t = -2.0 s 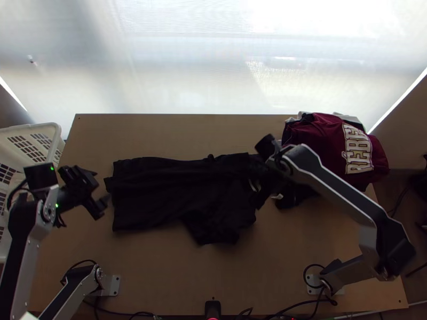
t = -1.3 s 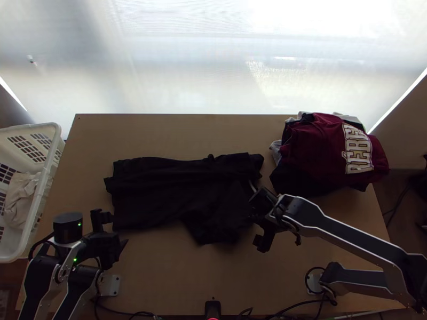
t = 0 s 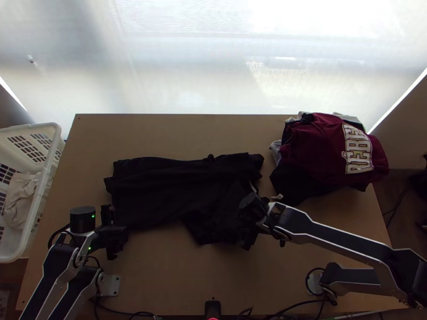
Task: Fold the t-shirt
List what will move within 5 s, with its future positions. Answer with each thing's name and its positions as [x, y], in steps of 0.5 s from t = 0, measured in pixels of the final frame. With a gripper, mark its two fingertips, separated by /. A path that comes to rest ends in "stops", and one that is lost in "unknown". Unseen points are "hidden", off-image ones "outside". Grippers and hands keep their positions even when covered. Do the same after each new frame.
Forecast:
black t-shirt: [189, 193] [189, 193] [190, 195] [191, 206] [189, 204] [186, 201] [184, 199] stops
robot's left gripper: [128, 215]/[130, 234] [126, 222]/[126, 223] [117, 217]/[117, 217] [109, 224]/[109, 224] [109, 213]/[109, 213] [120, 203]/[120, 203] [116, 204]/[116, 204] [104, 175]/[114, 194] [71, 176]/[86, 195] [73, 173]/[93, 191] [109, 188]/[125, 209]
robot's right gripper: [237, 230]/[245, 214] [239, 224]/[240, 221] [246, 230]/[246, 230] [260, 242]/[260, 242] [259, 222]/[259, 222] [250, 189]/[250, 189] [254, 183]/[255, 182] [250, 189]/[266, 178] [262, 184]/[279, 171] [249, 186]/[254, 179] [228, 193]/[228, 193]

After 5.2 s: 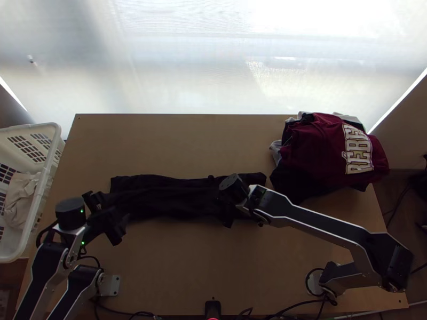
black t-shirt: [183, 197] [183, 197] [183, 197] [183, 197] [183, 196] [188, 194] [193, 192] [206, 192] [218, 193] [225, 195] [229, 196]
robot's left gripper: [118, 195]/[130, 216] [125, 211]/[128, 233] [127, 207]/[130, 227] [126, 197]/[131, 216] [125, 196]/[129, 211] [127, 185]/[127, 185] [155, 181]/[155, 181] [186, 180]/[186, 181] [222, 189]/[221, 189] [250, 196]/[243, 201] [271, 186]/[259, 200]
robot's right gripper: [225, 196]/[225, 196] [223, 198]/[223, 198] [223, 200]/[223, 200] [222, 201]/[222, 201] [223, 202]/[223, 202] [222, 203]/[222, 203] [222, 201]/[222, 201] [248, 180]/[248, 180] [285, 175]/[285, 175] [301, 171]/[301, 171] [305, 170]/[305, 170]

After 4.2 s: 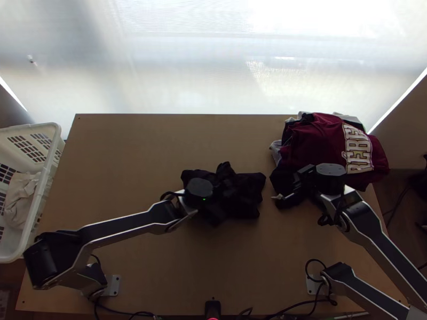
black t-shirt: [223, 194] [226, 195] [230, 197] [232, 197] [232, 197] [232, 197] [232, 197] [231, 198] [228, 199] [224, 199] [221, 199]
robot's left gripper: [234, 192]/[234, 192] [260, 197]/[246, 207] [267, 188]/[254, 202] [256, 192]/[243, 206] [246, 175]/[238, 197] [206, 171]/[209, 178] [212, 189]/[212, 189] [211, 200]/[211, 200] [200, 207]/[200, 207] [188, 208]/[188, 208] [185, 210]/[185, 210]
robot's right gripper: [292, 174]/[292, 174] [304, 170]/[304, 170] [303, 169]/[303, 169] [303, 169]/[303, 169] [304, 172]/[304, 172] [271, 180]/[271, 180] [243, 181]/[243, 181] [229, 180]/[229, 180] [225, 190]/[225, 190] [250, 179]/[250, 179] [264, 171]/[264, 171]

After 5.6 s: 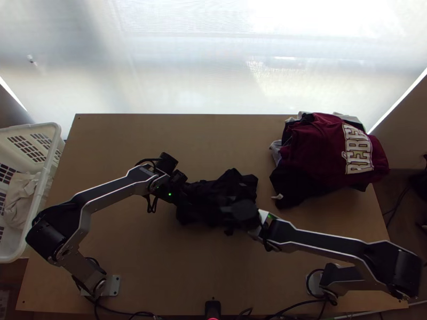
black t-shirt: [218, 199] [218, 199] [217, 199] [212, 199] [206, 200] [206, 200] [206, 200] [206, 200] [206, 199] [205, 183] [199, 148]
robot's left gripper: [183, 209]/[183, 209] [182, 208]/[182, 208] [180, 207]/[180, 207] [175, 203]/[187, 211] [182, 187]/[193, 191] [135, 166]/[150, 172] [108, 174]/[127, 181] [98, 177]/[118, 184] [91, 179]/[111, 186] [84, 183]/[104, 189] [71, 179]/[93, 185]
robot's right gripper: [216, 197]/[216, 197] [226, 204]/[226, 204] [260, 196]/[260, 196] [267, 196]/[274, 183] [244, 200]/[252, 181] [207, 204]/[217, 183] [177, 224]/[187, 201] [175, 230]/[182, 208] [175, 218]/[179, 198] [178, 198]/[179, 187] [171, 159]/[171, 158]

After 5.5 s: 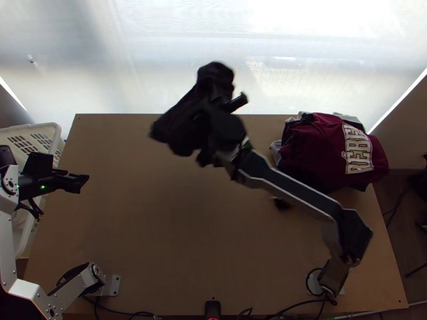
black t-shirt: [194, 113] [248, 114] [303, 115] [336, 133] [342, 138] [343, 139] [343, 139] [343, 139] [343, 139] [342, 142] [340, 150]
robot's left gripper: [69, 174]/[91, 178] [69, 172]/[92, 176] [79, 173]/[103, 177] [94, 171]/[117, 177] [97, 172]/[120, 180] [91, 174]/[116, 184] [71, 184]/[101, 189] [60, 193]/[91, 194] [55, 201]/[87, 201] [50, 204]/[83, 204] [50, 206]/[83, 206]
robot's right gripper: [209, 81]/[210, 81] [266, 63]/[268, 63] [318, 65]/[319, 64] [385, 125]/[388, 126] [377, 148]/[407, 151] [400, 162]/outside [377, 172]/[417, 175] [360, 141]/[399, 142] [355, 86]/[392, 85] [332, 106]/[361, 104] [322, 132]/[349, 129]

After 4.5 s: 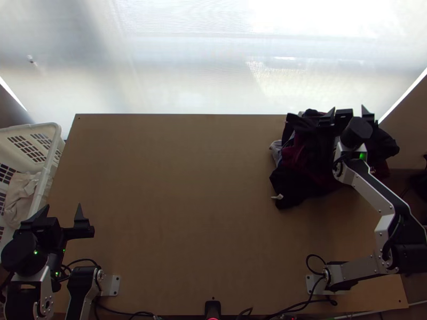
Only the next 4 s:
black t-shirt: [342, 142] [340, 150] stops
robot's left gripper: [50, 204]/[83, 204] [50, 206]/[83, 206] [50, 206]/[83, 206] [50, 206]/[82, 205] [62, 194]/[94, 196] [96, 192]/[122, 200] [103, 195]/[128, 204] stops
robot's right gripper: [332, 106]/[361, 104] [322, 132]/[349, 129] [329, 124]/[358, 122] [342, 122]/[377, 121] [331, 160]/[364, 160] [319, 178]/[349, 177] [311, 194]/[339, 189] [313, 198]/[341, 193] [315, 198]/[344, 194]

